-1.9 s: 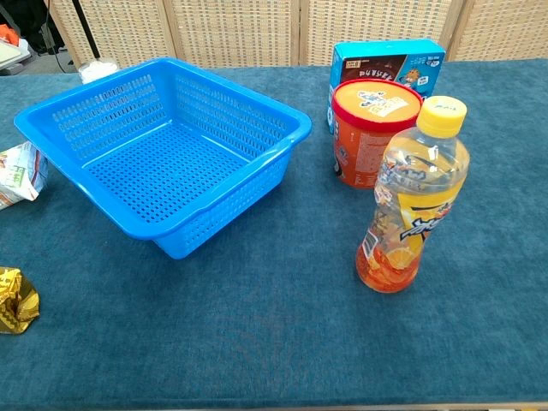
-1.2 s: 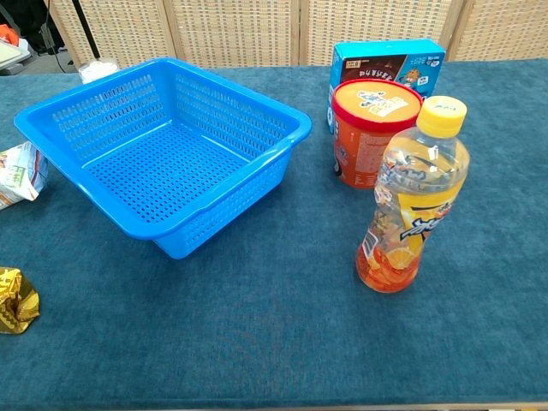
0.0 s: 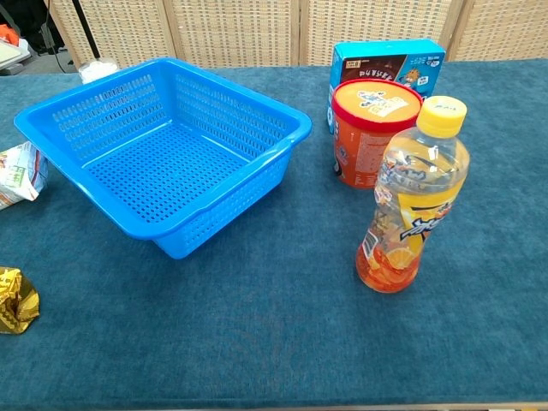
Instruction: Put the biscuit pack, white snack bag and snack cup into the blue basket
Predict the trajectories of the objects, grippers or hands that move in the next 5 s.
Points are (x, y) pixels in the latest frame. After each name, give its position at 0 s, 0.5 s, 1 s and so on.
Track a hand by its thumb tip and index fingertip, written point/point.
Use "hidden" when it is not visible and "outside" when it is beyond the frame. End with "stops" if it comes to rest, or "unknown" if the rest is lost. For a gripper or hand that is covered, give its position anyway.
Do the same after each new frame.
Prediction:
gold biscuit pack: (15, 301) (15, 301) (15, 301) (17, 300) (19, 245) (16, 151) (29, 67) (69, 59) (136, 139) (142, 142) (142, 142)
left robot hand: outside outside outside outside outside outside (9, 78)/(34, 21) (36, 81)/(61, 26) (67, 109)/(92, 42) (6, 124)/(43, 45) outside

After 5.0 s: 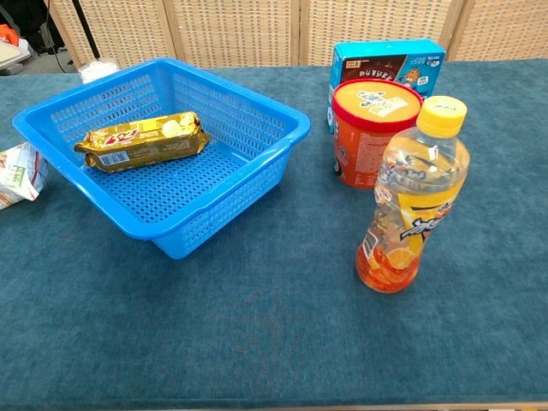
white snack bag: (19, 175) (19, 175) (19, 175) (18, 172) (12, 159) hidden hidden (42, 68) (98, 139) (116, 157) (116, 157)
left robot hand: outside outside outside outside outside outside outside (19, 101)/(26, 50) (48, 124)/(65, 63) outside outside

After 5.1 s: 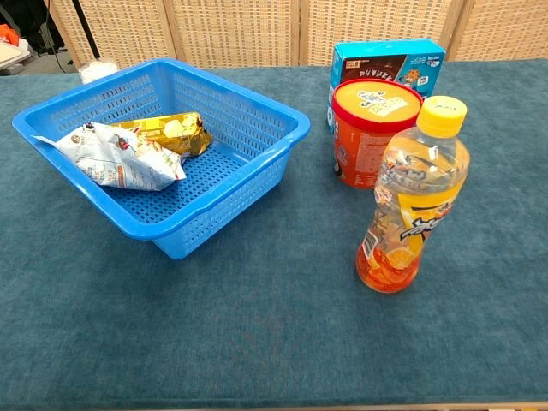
red snack cup: (373, 133) (373, 133) (373, 133) (373, 133) (373, 133) (372, 132) (371, 131) (372, 131) (376, 134) (384, 138) (392, 118)
right robot hand: outside outside (484, 125)/(438, 37) (448, 123)/(394, 48) (414, 129)/(354, 63) (397, 141)/(341, 77) (394, 147)/(338, 83) (396, 148)/(339, 85) (405, 148)/(346, 84) (414, 144)/(355, 86) (422, 126)/(364, 64)

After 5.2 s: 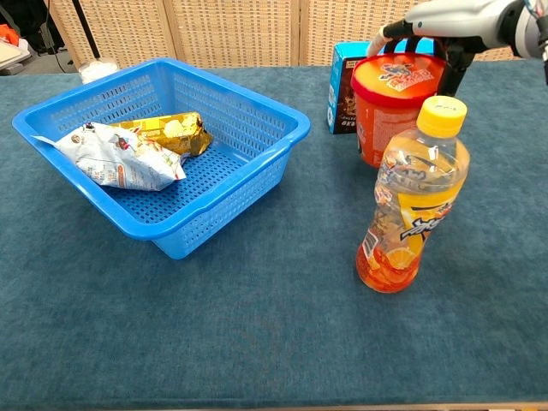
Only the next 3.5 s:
red snack cup: (396, 110) (371, 78) (327, 46) (282, 49) (246, 92) (219, 140) stops
right robot hand: (426, 119)/(368, 56) (399, 89)/(343, 26) (357, 55)/(301, 0) (313, 52)/(260, 3) (287, 67)/(241, 13) (322, 75)/(273, 10) (462, 83)/(435, 0) outside

